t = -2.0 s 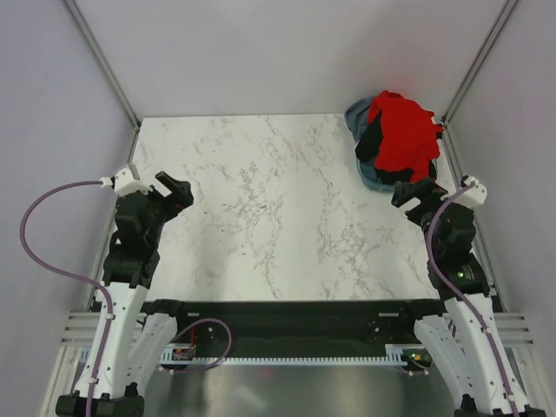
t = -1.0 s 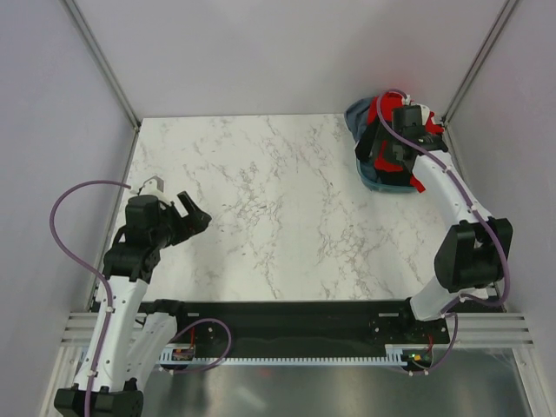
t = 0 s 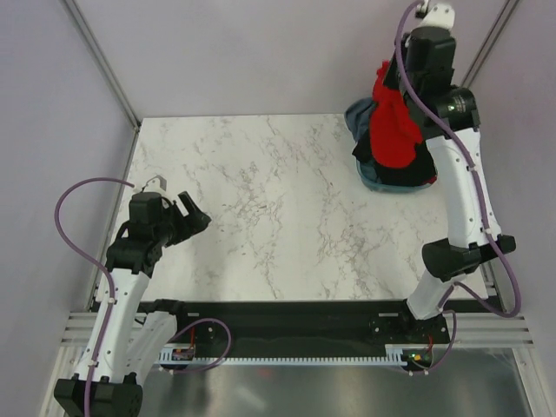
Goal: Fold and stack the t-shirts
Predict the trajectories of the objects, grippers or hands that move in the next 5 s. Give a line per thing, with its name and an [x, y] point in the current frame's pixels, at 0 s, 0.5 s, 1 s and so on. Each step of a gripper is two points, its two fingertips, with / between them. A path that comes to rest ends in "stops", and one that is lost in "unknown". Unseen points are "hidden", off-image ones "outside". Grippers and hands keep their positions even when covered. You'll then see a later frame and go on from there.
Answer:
red t-shirt: [396, 122] [357, 118] [280, 152] [312, 193] [327, 204] [328, 205] [328, 205] [328, 205] [328, 205] [317, 205] [261, 209]
robot's left gripper: [186, 229]/[208, 218] [184, 229]/[206, 218] [182, 230]/[204, 219] [182, 231]/[204, 220] [183, 231]/[204, 221] [184, 232]/[204, 221] [184, 232]/[204, 221] [204, 229]/[222, 220] [236, 210]/[252, 203] [242, 192]/[242, 192] [205, 137]/[205, 137]
robot's right gripper: [396, 66]/[396, 66] outside [275, 84]/[275, 84] [367, 144]/[386, 154] [351, 188]/[376, 199] [334, 248]/[354, 250] [339, 255]/[343, 255] [342, 257]/[342, 257] [347, 255]/[347, 255] [348, 254]/[348, 254] [381, 236]/[381, 236]

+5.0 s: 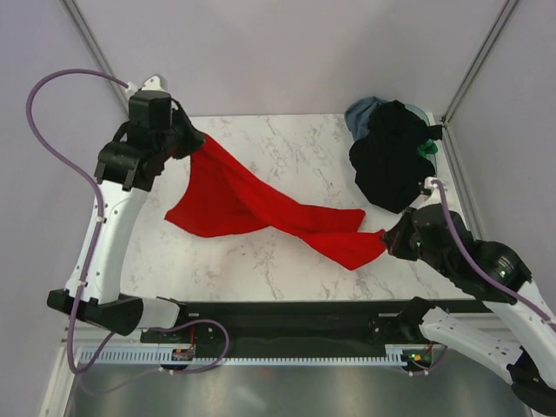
red t-shirt: [261, 208] [261, 229] [261, 235] [261, 235] [261, 235] [259, 232] [259, 213] [296, 244] [286, 256] [280, 242] [279, 235]
robot's left gripper: [204, 137]/[204, 137] [180, 218]/[204, 205] [194, 219]/[210, 208] [202, 220]/[214, 212] [213, 217]/[213, 217] [211, 207]/[211, 207] [168, 155]/[168, 155] [58, 185]/[58, 185] [74, 138]/[74, 138] [160, 179]/[175, 166] [164, 189]/[184, 173]
robot's right gripper: [381, 236]/[381, 236] [382, 251]/[382, 251] [371, 253]/[371, 253] [370, 253]/[370, 253] [369, 252]/[369, 252] [369, 248]/[369, 248] [386, 178]/[386, 178] [520, 193]/[520, 193] [484, 73]/[484, 73] [319, 104]/[346, 106] [319, 160]/[346, 163]

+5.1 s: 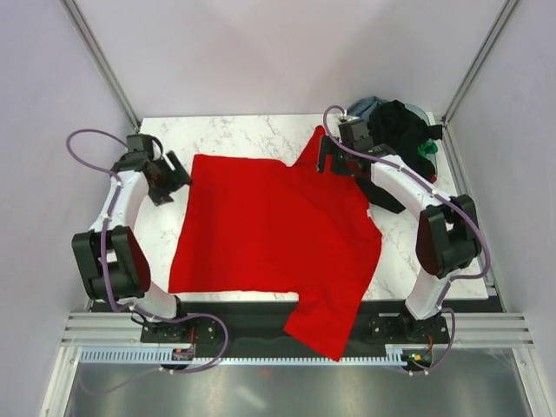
red t-shirt: [279, 235] [276, 229] [270, 218] [265, 210] [265, 209] [265, 209] [265, 209] [265, 208] [265, 205] [263, 192] [263, 183]
robot's left gripper: [174, 198]/[193, 184] [199, 216]/[214, 204] [180, 202]/[194, 189] [153, 200]/[171, 182] [170, 268]/[179, 246] [175, 272]/[181, 256] [171, 262]/[171, 261] [170, 257]/[170, 257] [171, 244]/[171, 244] [170, 222]/[170, 222] [174, 210]/[174, 210]
robot's right gripper: [318, 168]/[345, 171] [301, 170]/[325, 173] [283, 141]/[303, 146] [280, 137]/[303, 141] [322, 227]/[349, 231] [335, 263]/[361, 269] [319, 304]/[344, 305] [317, 310]/[327, 310] [311, 286]/[311, 286] [316, 218]/[316, 218] [326, 173]/[326, 173]

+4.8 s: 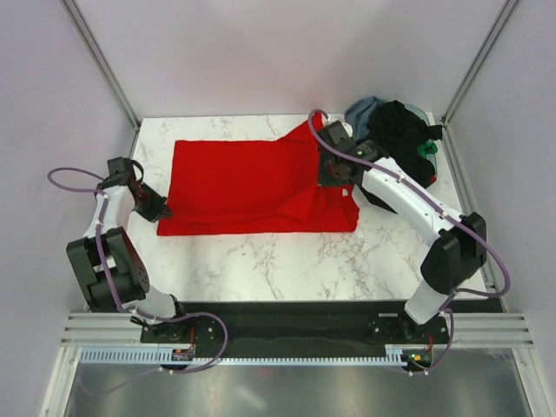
red t-shirt: [263, 184] [263, 181] [263, 181] [263, 181] [263, 180] [260, 168] [269, 199] [273, 222] stops
robot's left gripper: [171, 214]/[171, 214] [173, 193]/[179, 187] [162, 225]/[178, 209] [166, 238]/[177, 222] [170, 224]/[171, 222] [160, 188]/[160, 188] [170, 248]/[170, 248] [159, 251]/[166, 228] [156, 243]/[169, 222] [170, 239]/[185, 222] [169, 239]/[185, 223]
robot's right gripper: [323, 183]/[323, 183] [314, 155]/[333, 157] [334, 208]/[360, 211] [342, 221]/[360, 225] [346, 221]/[346, 221] [345, 171]/[345, 171] [359, 261]/[359, 261] [350, 263]/[367, 271] [323, 168]/[341, 171] [316, 149]/[332, 149] [319, 145]/[324, 145]

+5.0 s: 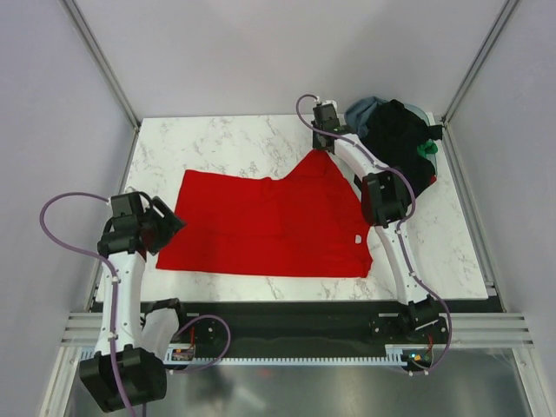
red t-shirt: [272, 224] [273, 222] [272, 222] [272, 222] [271, 222] [271, 222] [271, 222] [271, 222] [271, 222] [269, 228] [267, 234]
robot's left gripper: [168, 239]/[184, 223] [158, 195]/[173, 180] [175, 174]/[187, 163] [184, 177]/[194, 170] [187, 173]/[188, 172] [179, 174]/[193, 164] [186, 170]/[197, 163] [190, 168]/[190, 168] [186, 171]/[186, 171] [172, 184]/[172, 184] [173, 198]/[173, 198]
robot's right gripper: [319, 145]/[322, 145] [319, 133]/[319, 133] [308, 141]/[308, 141] [310, 153]/[310, 153] [314, 166]/[314, 166] [315, 152]/[315, 152] [316, 159]/[316, 159] [319, 170]/[319, 170] [325, 162]/[325, 162] [340, 186]/[340, 186] [347, 219]/[347, 219]

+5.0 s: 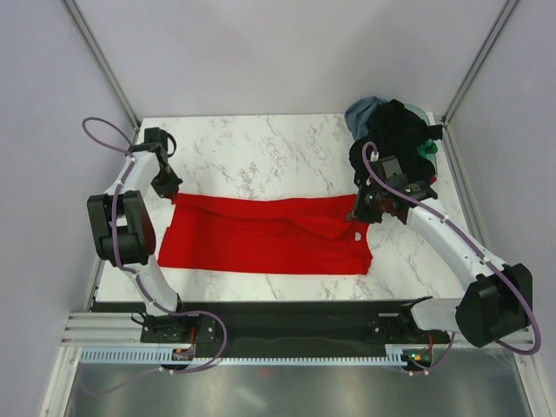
red t-shirt: [267, 235] [266, 236] [266, 236] [258, 229] [269, 225] [283, 215] stops
robot's left gripper: [173, 198]/[173, 198] [156, 225]/[178, 212] [195, 212]/[216, 206] [204, 228]/[223, 224] [231, 258]/[248, 251] [266, 254]/[282, 245] [250, 249]/[266, 240] [237, 277]/[252, 270] [245, 288]/[247, 287] [254, 290]/[254, 290] [252, 294]/[252, 294]
robot's right gripper: [347, 219]/[347, 219] [346, 246]/[365, 252] [326, 236]/[345, 241] [313, 209]/[331, 212] [288, 158]/[304, 163] [270, 137]/[284, 145] [278, 131]/[293, 141] [295, 134]/[313, 143] [318, 258]/[341, 260] [326, 295]/[346, 297] [325, 296]/[334, 297]

